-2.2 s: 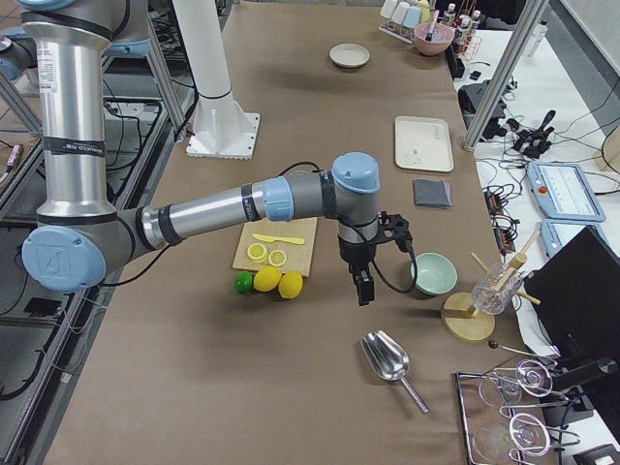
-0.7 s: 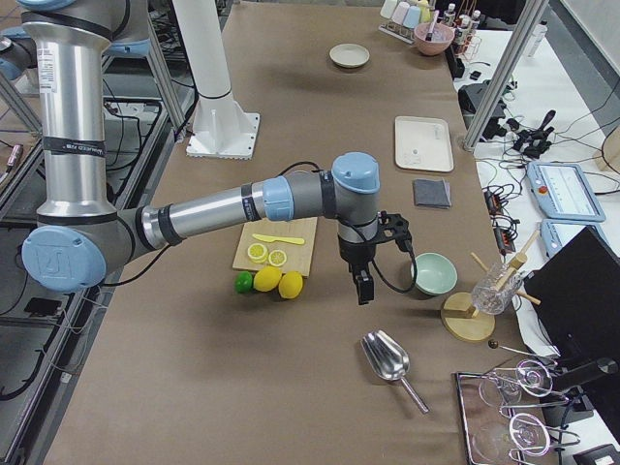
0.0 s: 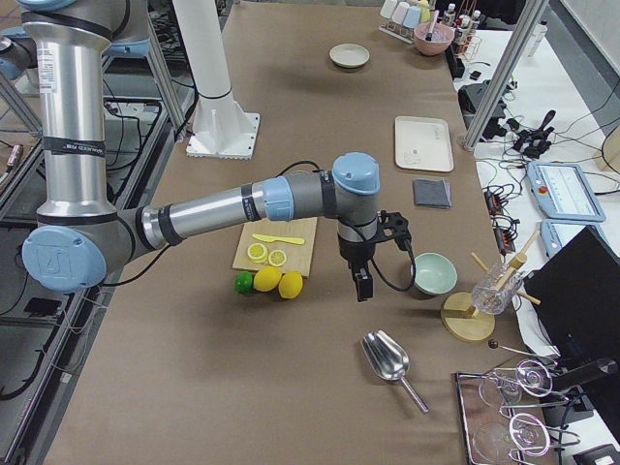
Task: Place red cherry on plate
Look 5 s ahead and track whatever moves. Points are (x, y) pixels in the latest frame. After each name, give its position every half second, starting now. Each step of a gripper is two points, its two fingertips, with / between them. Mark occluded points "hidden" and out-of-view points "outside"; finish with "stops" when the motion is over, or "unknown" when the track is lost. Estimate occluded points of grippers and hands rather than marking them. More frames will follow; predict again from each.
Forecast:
round cream plate: (349, 55) (349, 55) (349, 55) (349, 55) (349, 55) (349, 56) (350, 57) (351, 58) (364, 46) (375, 39) (365, 70)
robot's left gripper: outside outside (353, 5)/(350, 10) (353, 29)/(350, 35) (356, 41)/(352, 48) (354, 46)/(351, 52) (353, 51)/(353, 51) (354, 50)/(353, 50) (363, 36)/(363, 36) (376, 27)/(376, 28) (368, 56)/(368, 56)

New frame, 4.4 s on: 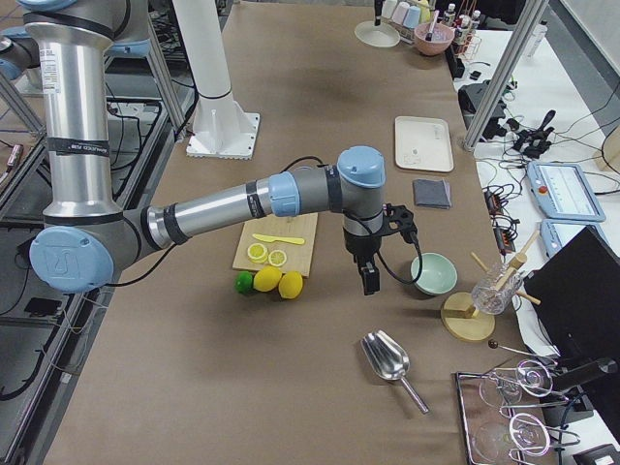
round cream plate: (377, 34) (367, 65) (357, 97) (347, 112) (336, 123) (327, 134) stops
robot's left gripper: (375, 27)/(375, 27) (370, 50)/(370, 50) (354, 88)/(354, 88) (332, 112)/(332, 112) (325, 117)/(325, 118) (324, 120)/(324, 121) (328, 117)/(329, 121) (335, 86)/(338, 94) (352, 42)/(351, 51) (353, 6)/(348, 15) outside/(341, 6)

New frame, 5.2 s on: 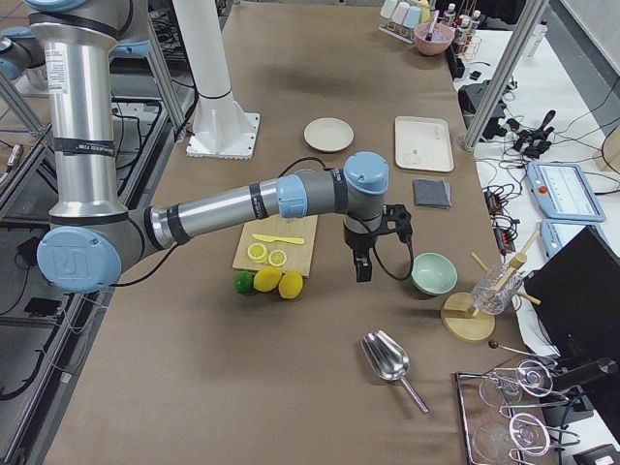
pair of dark red cherries: hidden hidden (289, 210) (289, 210) (289, 210) (289, 210) (288, 210) (288, 209) (296, 195) (311, 167) (321, 148)
robot's right gripper: (355, 250)/(361, 280) (344, 201)/(345, 228) (322, 178)/(320, 200) (307, 184)/(302, 203) (296, 190)/(292, 208) (286, 197)/(281, 213) (283, 202)/(279, 220) (288, 198)/(285, 212) (289, 202)/(287, 208) (306, 180)/(304, 184) (323, 131)/(322, 135)

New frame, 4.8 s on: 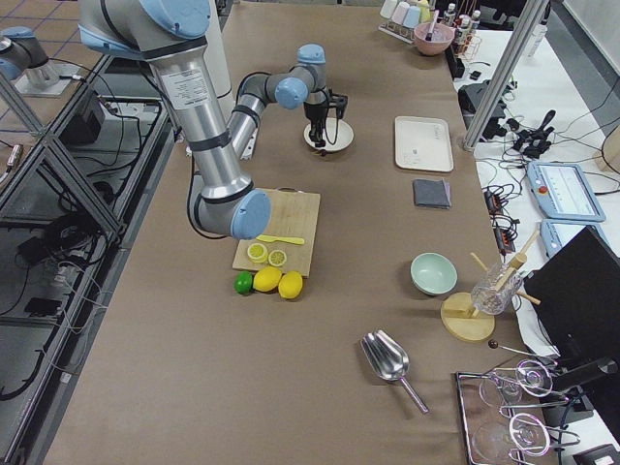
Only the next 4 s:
robot's right gripper: (320, 146)/(318, 149) (326, 118)/(325, 122) (327, 125)/(325, 128) (323, 135)/(322, 138) (324, 129)/(320, 140) (337, 136)/(334, 151) (362, 155)/(364, 171) (368, 201)/(373, 221) (356, 252)/(362, 279)

